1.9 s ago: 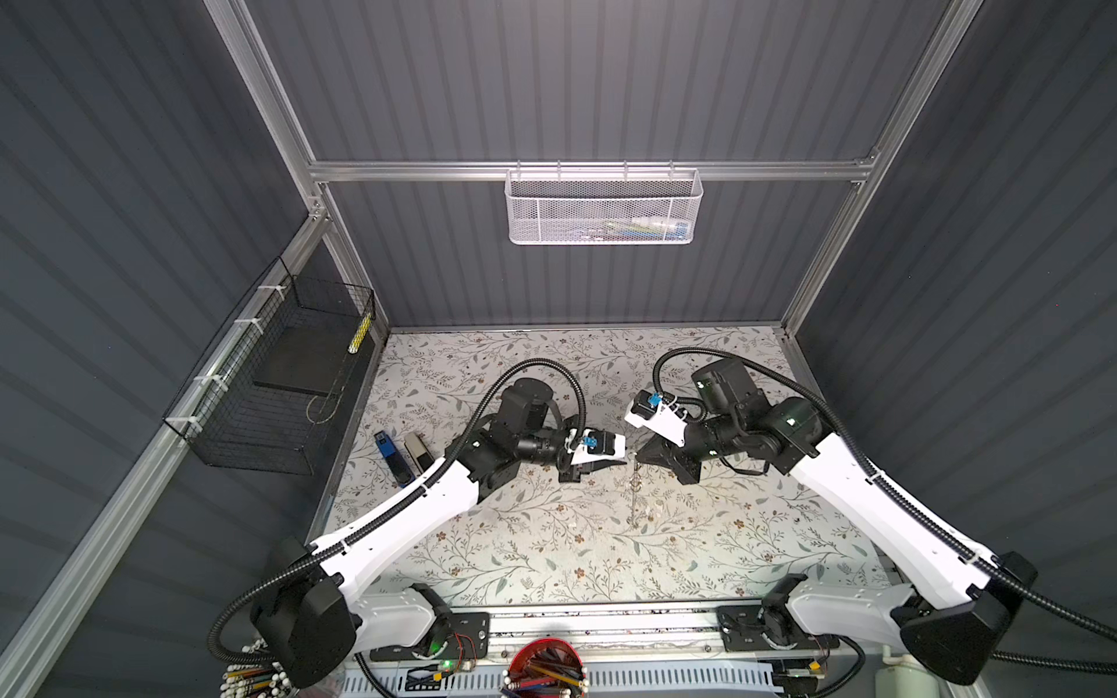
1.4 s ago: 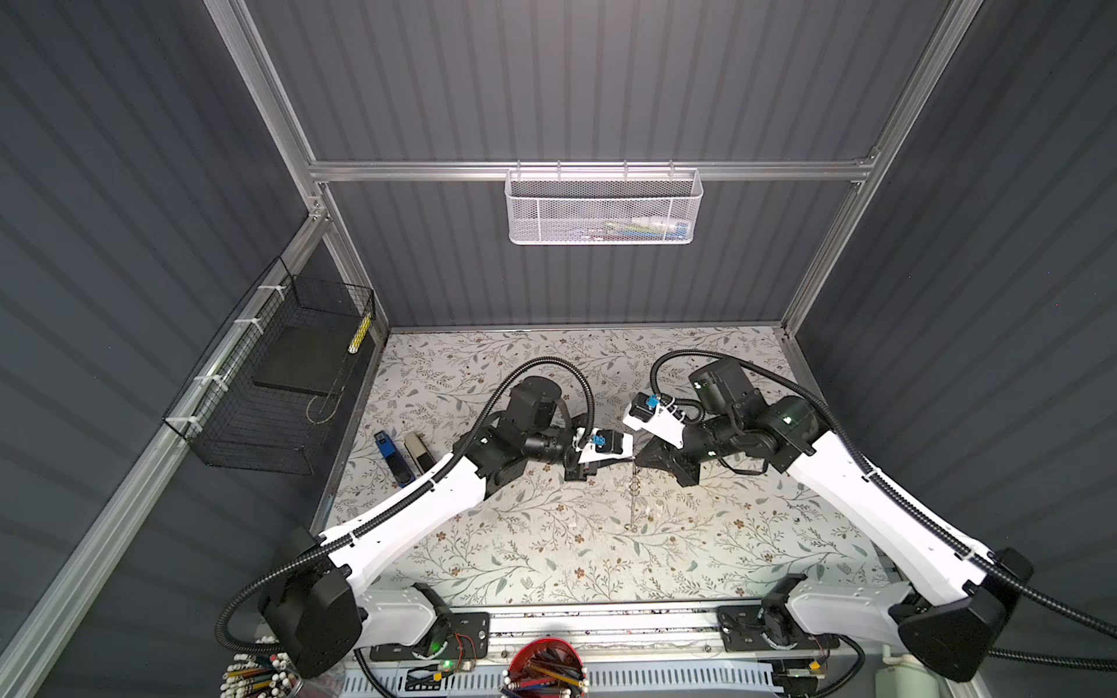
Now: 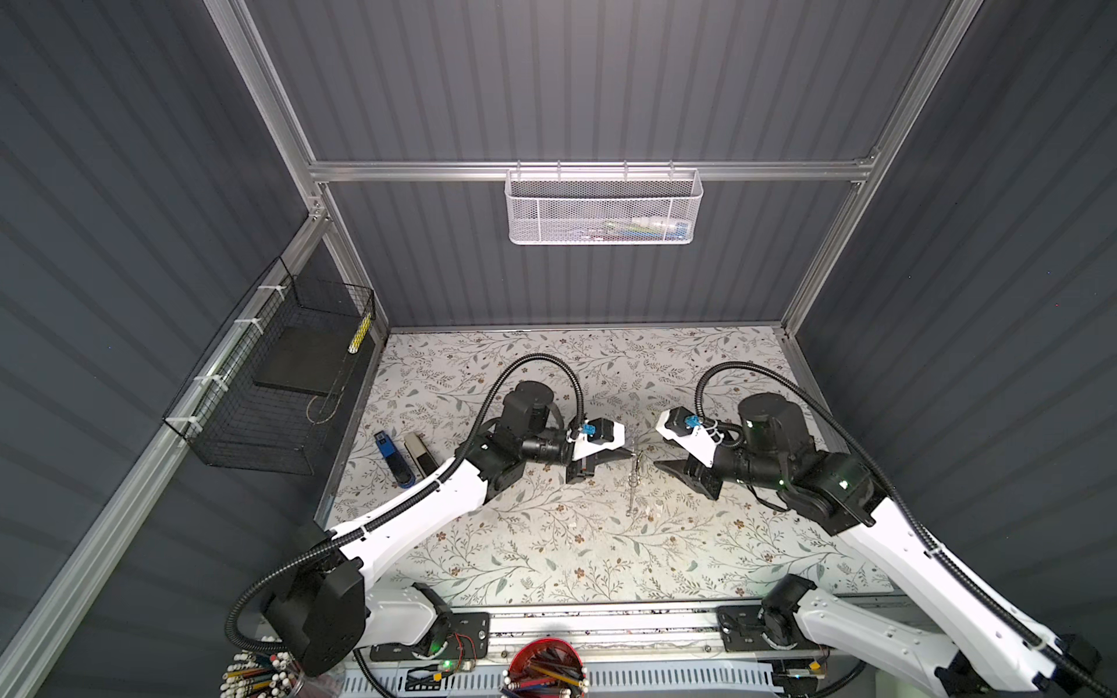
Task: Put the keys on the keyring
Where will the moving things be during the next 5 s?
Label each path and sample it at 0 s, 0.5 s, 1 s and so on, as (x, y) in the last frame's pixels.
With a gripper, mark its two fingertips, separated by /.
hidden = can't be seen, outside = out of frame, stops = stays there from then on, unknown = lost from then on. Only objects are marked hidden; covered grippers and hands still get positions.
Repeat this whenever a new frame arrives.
metal keyring plate: (634, 478) (632, 476) (632, 475) (627, 468) (623, 463) (620, 458) stops
robot's left gripper: (630, 454)/(630, 454) (633, 455)/(633, 455) (633, 455)/(633, 455) (629, 446)/(629, 446) (626, 437)/(627, 438) (624, 431)/(624, 432) (624, 429)/(624, 430) (624, 431)/(624, 431) (626, 437)/(626, 437) (626, 438)/(626, 438) (623, 428)/(624, 428)
robot's right gripper: (655, 463)/(664, 441) (644, 465)/(653, 440) (634, 471)/(638, 452) (642, 464)/(642, 464) (637, 463)/(637, 463) (629, 456)/(629, 455) (637, 466)/(642, 445) (635, 457)/(642, 436) (631, 455)/(638, 434) (629, 452)/(631, 441) (629, 445)/(629, 443)

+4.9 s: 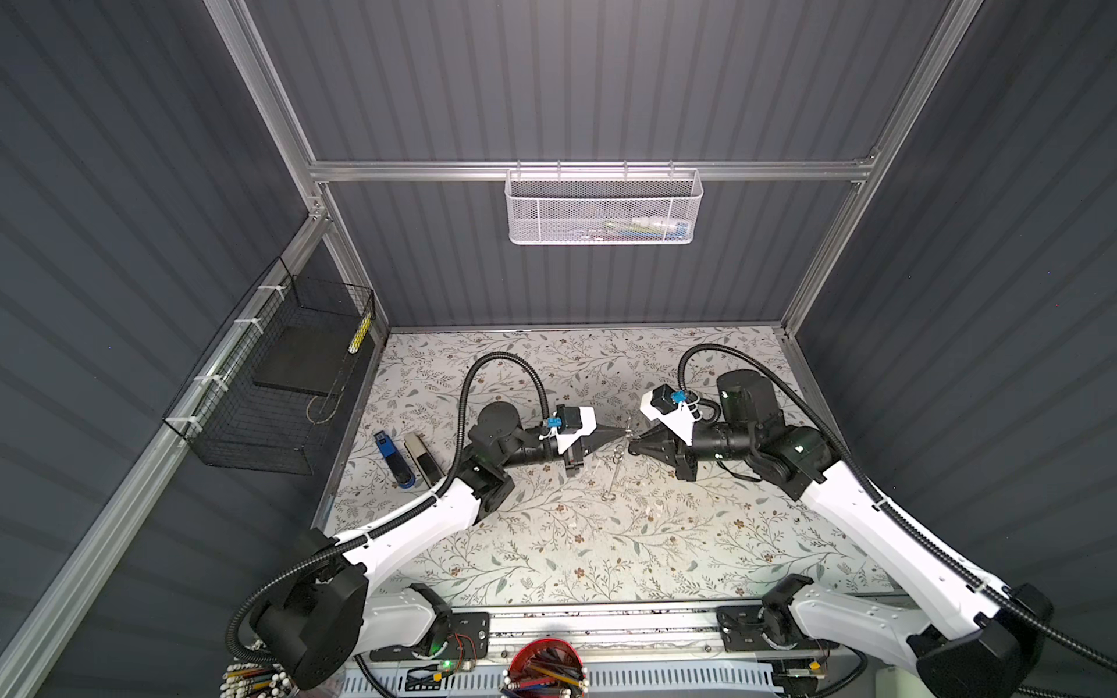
metal keyring plate: (620, 454) (615, 452) (610, 451) (606, 450) (604, 450) (613, 451) (626, 453) (627, 458) (625, 466) (637, 471) (638, 477)
robot's left gripper: (624, 430)/(624, 430) (620, 425)/(620, 426) (618, 426)/(618, 426) (616, 422)/(616, 422) (615, 420)/(615, 421) (619, 425)/(619, 425) (626, 435)/(626, 436) (627, 437)/(627, 438) (626, 429)/(629, 442) (628, 436)/(630, 452) (633, 447)/(634, 459)
robot's right gripper: (631, 446)/(632, 445) (625, 442)/(625, 441) (615, 442)/(615, 441) (612, 435)/(613, 434) (610, 433)/(611, 432) (631, 450)/(638, 434) (637, 448)/(640, 435) (632, 442)/(634, 436) (635, 444)/(635, 444) (643, 451)/(643, 451) (643, 455)/(643, 455)

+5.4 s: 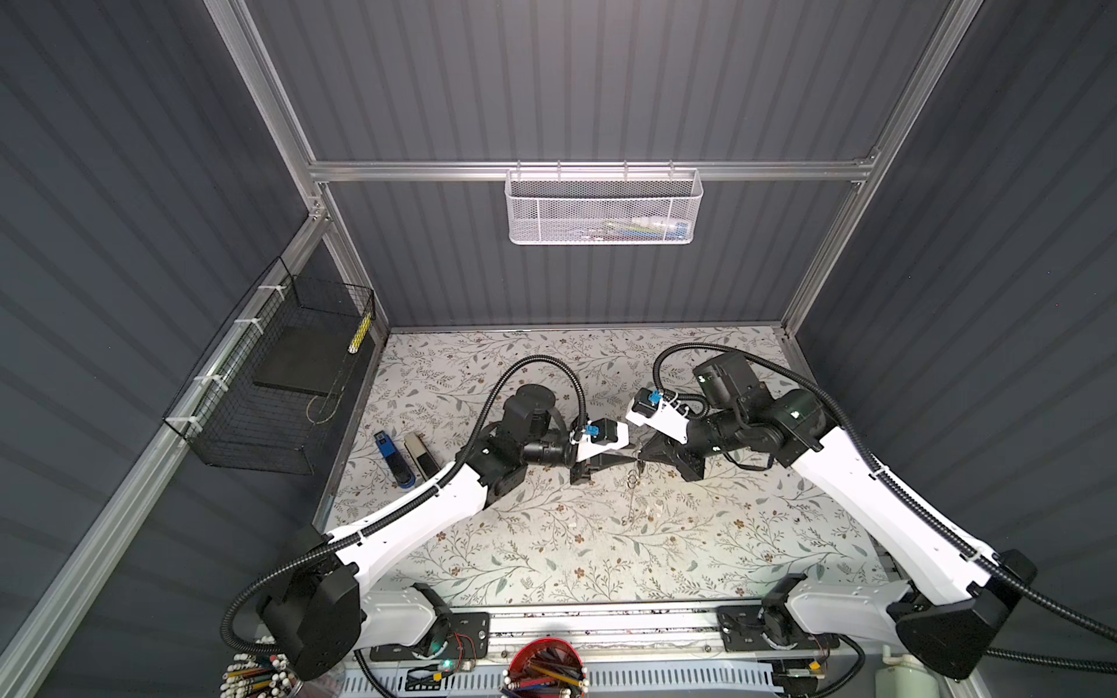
metal keyring plate: (637, 471) (640, 466) (635, 460) (629, 453) (623, 447) (621, 447) (621, 448) (620, 440) stops
robot's left gripper: (635, 449)/(636, 460) (637, 454)/(637, 454) (631, 437)/(631, 437) (632, 430)/(633, 430) (632, 426)/(632, 427) (629, 425)/(629, 426) (628, 421)/(628, 422) (627, 418)/(628, 418) stops
robot's right gripper: (641, 456)/(641, 456) (639, 458)/(640, 451) (658, 458)/(668, 435) (641, 449)/(653, 428) (627, 446)/(637, 425) (632, 434)/(641, 420) (629, 440)/(639, 422) (622, 440)/(634, 419) (629, 428)/(643, 410) (629, 435)/(643, 417) (624, 425)/(638, 409)

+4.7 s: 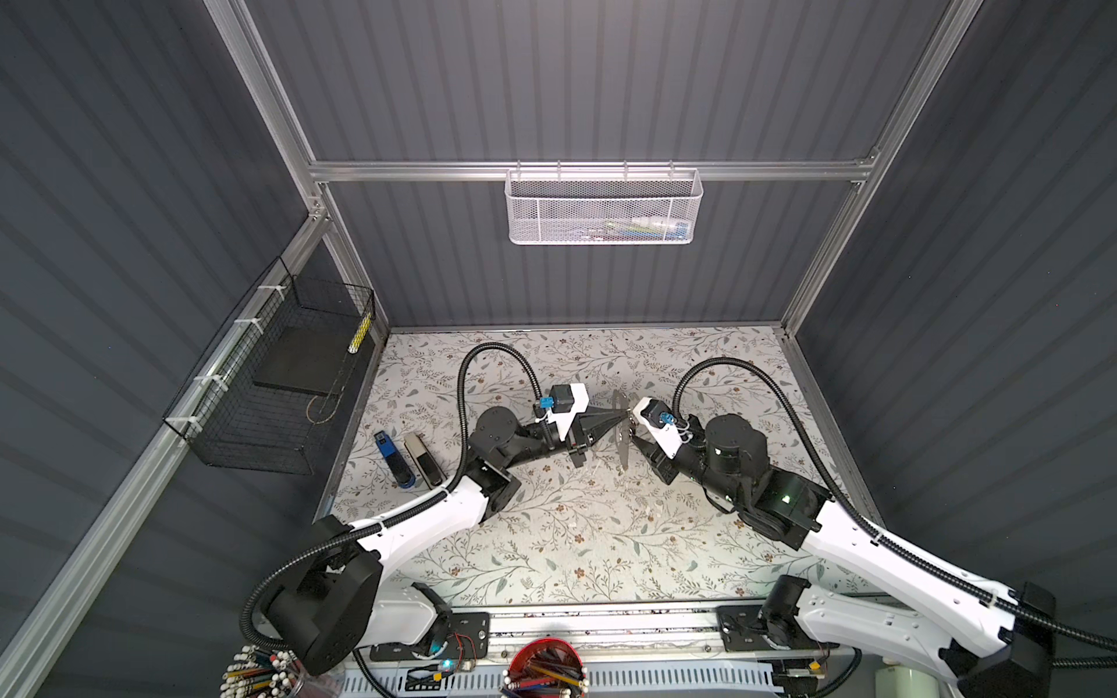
metal keyring plate: (621, 431) (618, 436) (620, 435) (620, 436) (620, 436) (620, 440) (624, 448) (598, 456) (594, 474) (600, 493) (612, 502)
robot's left gripper: (627, 414)/(627, 414) (627, 413)/(627, 414) (626, 411)/(627, 412) (626, 412)/(626, 412) (626, 413)/(626, 413) (624, 417)/(624, 417) (613, 409)/(621, 426) (545, 391)/(576, 406) (495, 408)/(533, 411) (501, 418)/(540, 421) (513, 422)/(550, 427)
robot's right gripper: (628, 432)/(643, 414) (624, 422)/(633, 412) (625, 421)/(626, 420) (628, 421)/(629, 420) (634, 418)/(635, 417) (643, 419)/(643, 418) (646, 423)/(646, 422) (611, 444)/(611, 443) (587, 468)/(587, 467) (630, 494)/(630, 493) (657, 503)/(657, 502)

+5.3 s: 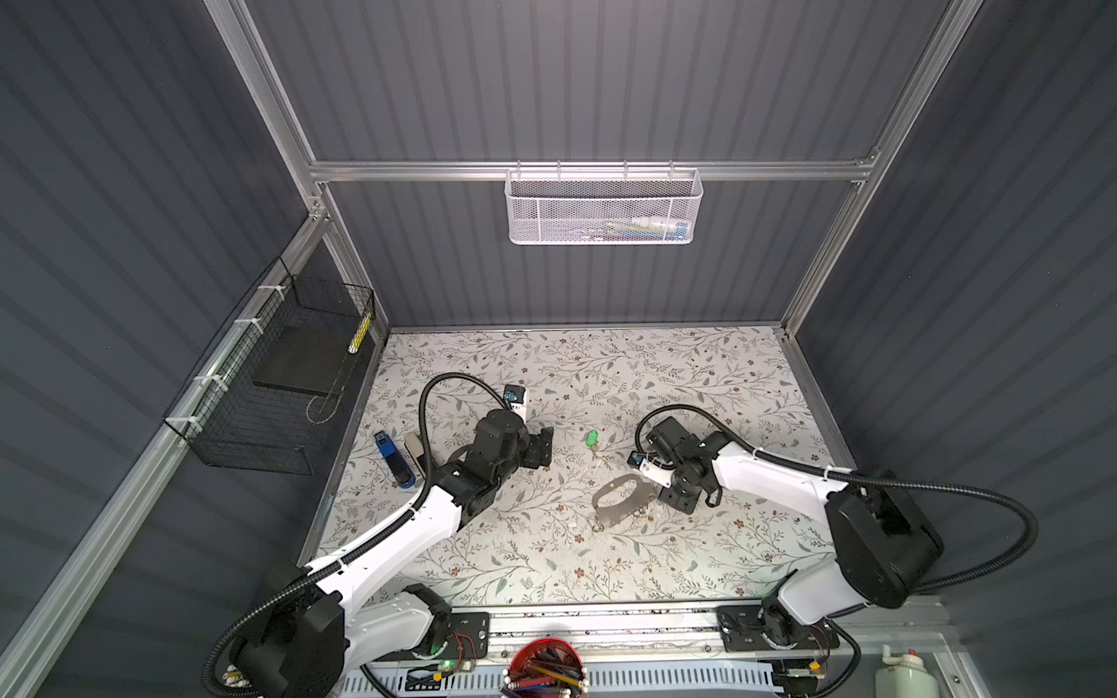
robot's left gripper: (514, 425)/(552, 431) (542, 450)/(570, 461) (579, 481)/(594, 497) (583, 500)/(594, 516) (586, 503)/(595, 518) (591, 506)/(598, 518) (592, 506)/(598, 519) (590, 505)/(596, 516) (590, 505)/(593, 510) (586, 510)/(587, 513) (593, 497)/(595, 503)
robot's right gripper: (673, 502)/(681, 482) (655, 456)/(684, 437) (640, 433)/(667, 426) (631, 429)/(669, 426) (625, 430)/(663, 428) (625, 430)/(662, 428) (624, 430)/(661, 428) (623, 430)/(660, 427) (622, 430)/(659, 427) (626, 425)/(664, 423) (645, 438)/(681, 429)

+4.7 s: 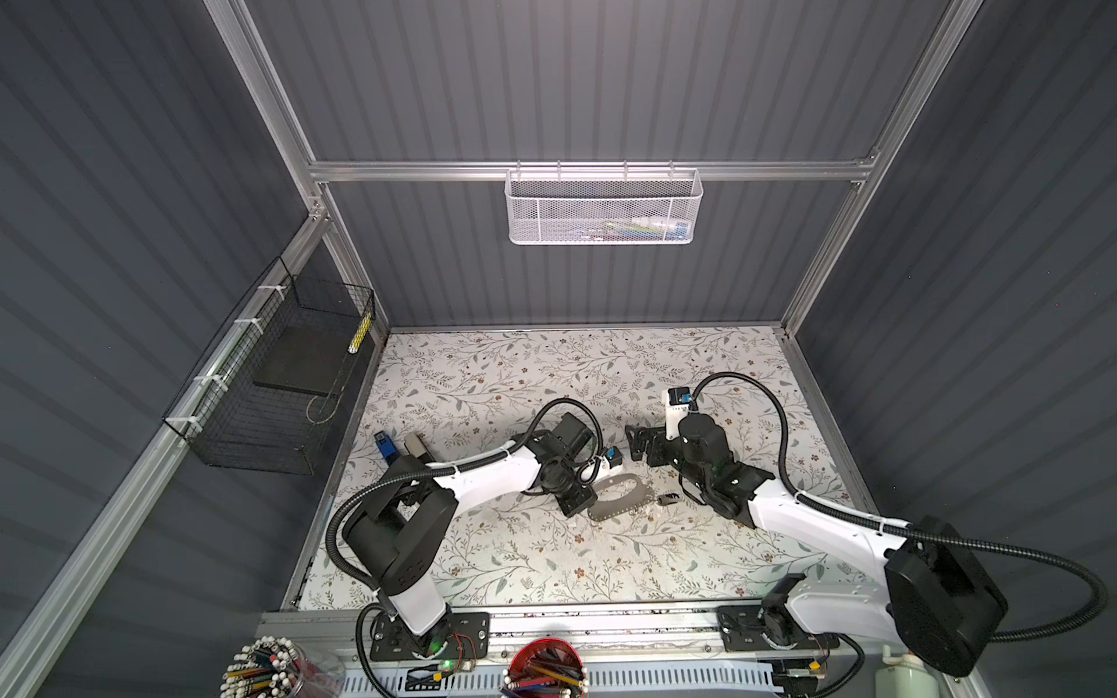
robot's left gripper: (591, 504)/(592, 506) (583, 497)/(590, 509) (576, 504)/(584, 515) (581, 506)/(586, 513) (586, 512)/(586, 512) (591, 492)/(591, 492) (617, 454)/(617, 454) (631, 456)/(631, 457) stops
robot's right gripper: (628, 427)/(665, 423) (648, 437)/(684, 426) (641, 443)/(675, 430) (639, 447)/(673, 433) (641, 447)/(671, 435) (649, 446)/(674, 431) (645, 451)/(667, 428) (641, 471)/(650, 448) (646, 468)/(650, 455) (643, 461)/(645, 455) (642, 459)/(643, 458)

